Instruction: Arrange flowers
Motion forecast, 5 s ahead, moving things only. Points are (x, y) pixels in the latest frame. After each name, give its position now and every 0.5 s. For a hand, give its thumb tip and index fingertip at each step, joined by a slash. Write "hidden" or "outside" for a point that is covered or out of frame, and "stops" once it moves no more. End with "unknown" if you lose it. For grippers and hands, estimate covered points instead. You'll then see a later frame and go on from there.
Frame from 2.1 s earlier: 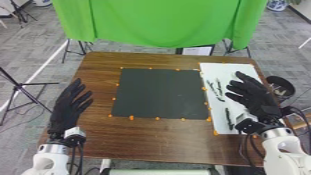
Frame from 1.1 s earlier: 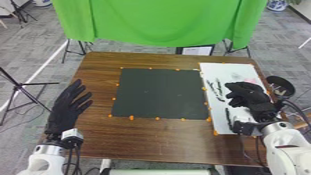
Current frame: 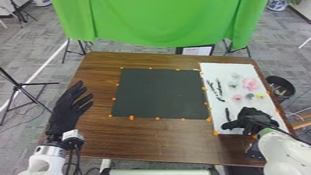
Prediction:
dark green leafy sprig: (229, 119) (229, 119) (228, 119) (228, 120) (227, 122) (227, 122) (227, 122) (225, 123) (223, 124) (214, 108) (179, 98)
left hand: (92, 103)/(92, 95) (93, 102)/(93, 95) (93, 103)/(93, 96) (94, 104)/(94, 96) (92, 104)/(92, 96) (90, 103)/(91, 95) (90, 103)/(91, 95) (91, 103)/(91, 95) (91, 103)/(91, 96) (88, 103)/(88, 96) (80, 104)/(80, 96)
right hand: (222, 127)/(238, 117) (221, 127)/(236, 117) (224, 126)/(232, 117) (226, 127)/(227, 119) (228, 122)/(231, 118) (226, 119)/(240, 109) (220, 127)/(233, 117) (229, 130)/(230, 120) (217, 130)/(221, 123) (210, 112)/(214, 107) (176, 100)/(179, 95)

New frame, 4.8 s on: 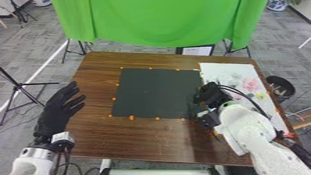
dark green leafy sprig: (198, 98) (151, 99) hidden hidden hidden hidden hidden hidden (136, 105) stops
left hand: (84, 104)/(85, 96) (73, 104)/(74, 96) (76, 103)/(77, 95) (81, 100)/(83, 92) (82, 100)/(84, 92) (82, 103)/(84, 95) (82, 104)/(84, 97) (82, 105)/(84, 98) stops
right hand: (194, 100)/(198, 95) (149, 100)/(150, 94) (134, 108)/(135, 102) (130, 106)/(132, 102) (129, 108)/(132, 103) (130, 109)/(133, 103) (129, 109)/(132, 102) (127, 107)/(129, 98) (131, 107)/(134, 93) (135, 107)/(139, 94) (136, 106)/(140, 94)

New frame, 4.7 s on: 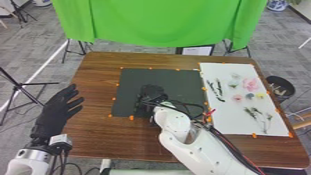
branching green sprig: (259, 118) (259, 118) (259, 118) hidden (259, 118) (259, 118) (260, 117) (262, 116) (241, 109) (206, 100) (175, 93)
left hand: (82, 107)/(83, 99) (82, 107)/(83, 100) (82, 108)/(83, 100) (80, 109)/(80, 102) (80, 110)/(81, 103) (80, 111)/(81, 103) (80, 111)/(82, 103) (81, 111)/(82, 103) (82, 112)/(83, 104) (83, 112)/(85, 105) (84, 113)/(86, 105)
right hand: (136, 106)/(140, 95) (135, 106)/(140, 93) (140, 102)/(147, 88) (168, 79)/(183, 66) (257, 85)/(278, 76) (257, 106)/(275, 96) (258, 120)/(271, 109) (259, 120)/(267, 113) (238, 114)/(243, 109) (203, 105)/(206, 99) (173, 98)/(174, 93)

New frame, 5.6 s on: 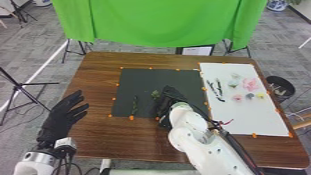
forked dark green sprig: (216, 90) (216, 90) (216, 90) (216, 90) (216, 90) (216, 90) (216, 90) (217, 91) (218, 90) (212, 90) (199, 98)
right hand: (155, 109)/(158, 104) (155, 111)/(158, 105) (161, 102)/(168, 96) (166, 92)/(178, 86) (176, 88)/(190, 81) (192, 92)/(205, 84) (208, 95)/(220, 87) (211, 94)/(215, 88) (211, 93)/(214, 88) (205, 94)/(208, 90) (194, 102)/(196, 97)

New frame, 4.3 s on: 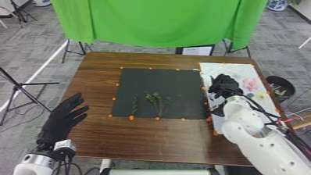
forked dark green sprig: (217, 87) (204, 95) (192, 102) (185, 106) stops
small pink flower: hidden hidden hidden (237, 98) (237, 98) hidden (237, 98) (237, 98) (237, 98) (225, 95) (179, 80)
left hand: (87, 115)/(88, 107) (87, 115)/(88, 107) (87, 115)/(88, 107) (87, 115)/(88, 107) (87, 115)/(88, 108) (87, 116)/(88, 108) (86, 116)/(88, 108) (86, 116)/(87, 108) (86, 115)/(87, 108) (82, 112)/(84, 105) (76, 106)/(78, 98)
right hand: (209, 91)/(213, 87) (198, 99)/(201, 94) (187, 107)/(189, 102) (180, 112)/(182, 106) (177, 107)/(185, 101) (202, 88)/(211, 80) (233, 92)/(240, 79) (236, 102)/(242, 89) (231, 104)/(236, 95) (220, 94)/(223, 91) (165, 80)/(166, 76)

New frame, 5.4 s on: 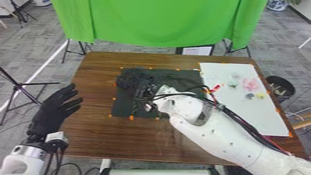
left hand: (80, 106)/(82, 100) (80, 105)/(81, 98) (80, 105)/(81, 97) (80, 105)/(81, 96) (79, 108)/(80, 99) (77, 112)/(78, 104) (76, 113)/(78, 106) (77, 114)/(78, 106) stops
right hand: (118, 85)/(120, 80) (104, 102)/(105, 98) (108, 97)/(109, 94) (112, 95)/(112, 91) (116, 86)/(117, 81) (171, 75)/(174, 63) (231, 80)/(235, 63) (242, 96)/(247, 83) (244, 97)/(247, 88) (246, 99)/(247, 93) (192, 82)/(192, 76)

